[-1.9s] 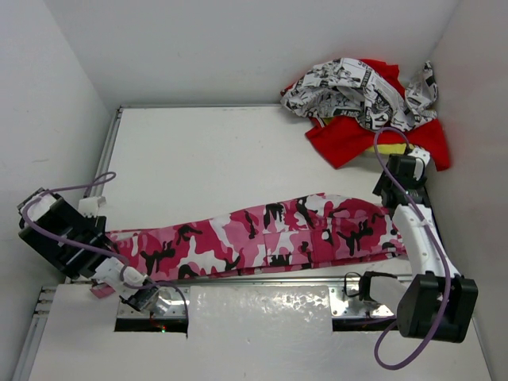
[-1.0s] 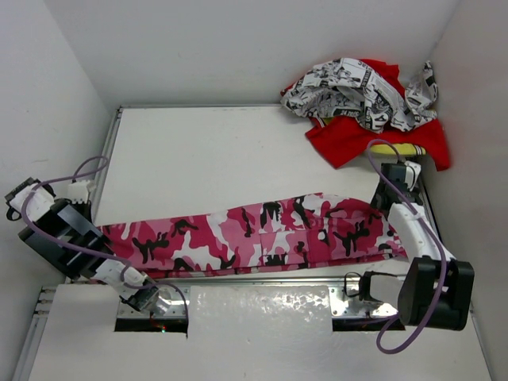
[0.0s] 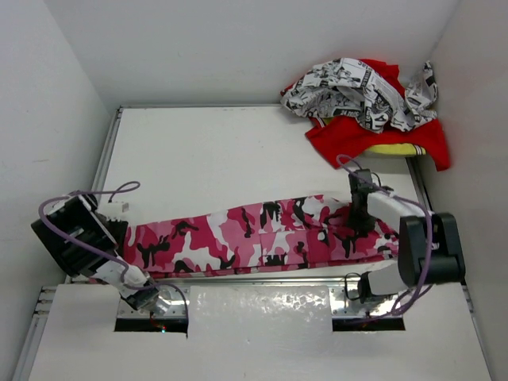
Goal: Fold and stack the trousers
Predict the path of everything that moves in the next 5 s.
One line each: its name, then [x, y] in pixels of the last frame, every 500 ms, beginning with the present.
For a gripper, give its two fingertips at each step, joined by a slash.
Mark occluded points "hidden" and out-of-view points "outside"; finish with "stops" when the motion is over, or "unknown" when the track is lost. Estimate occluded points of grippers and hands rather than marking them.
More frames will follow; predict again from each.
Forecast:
pink camouflage trousers: [252, 240] [256, 208] [257, 203] [255, 204] [248, 199] [268, 195] [280, 196] [284, 197] stops
robot's left gripper: [110, 256]/[121, 257] [107, 199]/[121, 201] [85, 217]/[104, 211] [105, 237]/[120, 232] [98, 206]/[99, 206] [164, 148]/[165, 148] [237, 172]/[237, 172] [267, 179]/[267, 179] [270, 174]/[282, 189] [196, 176]/[212, 183] [188, 194]/[205, 199]
robot's right gripper: [355, 227]/[363, 229] [355, 186]/[365, 190] [369, 189]/[383, 197] [369, 196]/[383, 204] [366, 191]/[382, 198] [356, 198]/[371, 204] [353, 203]/[368, 210] [354, 202]/[369, 209] [351, 199]/[368, 205] [312, 180]/[318, 180] [270, 216]/[270, 216]

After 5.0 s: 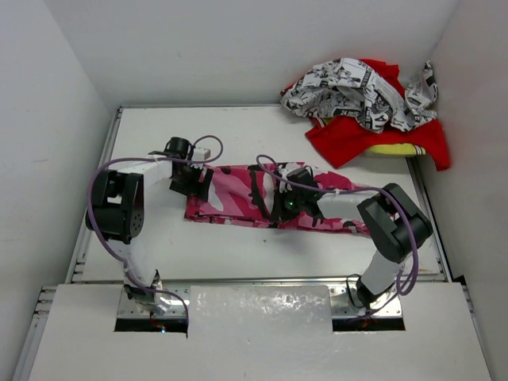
pink camouflage trousers: [285, 198] [283, 199] [205, 185] [218, 189] [233, 189] [239, 193] [242, 193] [239, 193] [226, 190] [205, 195] [189, 199]
robot's left gripper: [188, 194]/[205, 199] [201, 199]/[201, 199] [134, 159]/[134, 159] [199, 153]/[199, 153] [252, 175]/[252, 175] [259, 187]/[267, 191] [243, 146]/[251, 155] [205, 191]/[210, 193] [190, 199]/[196, 201] [152, 208]/[159, 209] [121, 208]/[129, 209]
robot's right gripper: [271, 218]/[271, 218] [273, 204]/[277, 203] [307, 203]/[318, 202] [283, 206]/[293, 207] [272, 202]/[280, 203] [282, 196]/[294, 199] [304, 162]/[318, 163] [279, 225]/[281, 224] [278, 211]/[280, 210] [260, 212]/[263, 210] [255, 221]/[258, 220]

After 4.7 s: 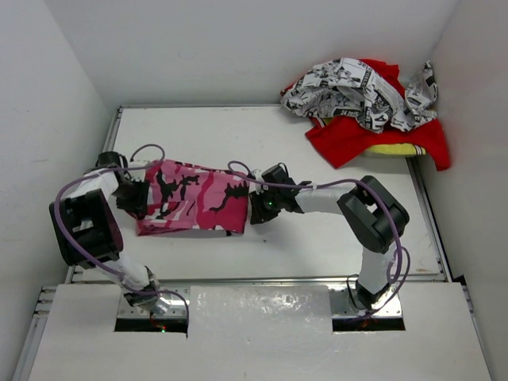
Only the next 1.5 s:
pink camouflage trousers: [193, 198] [186, 199] [180, 200] [176, 201]
robot's left gripper: [136, 211]/[143, 212] [120, 211]/[128, 212] [96, 186]/[121, 185] [96, 198]/[121, 190]
robot's right gripper: [253, 221]/[255, 220] [268, 211]/[273, 210] [329, 183]/[353, 189] [355, 190]/[381, 199]

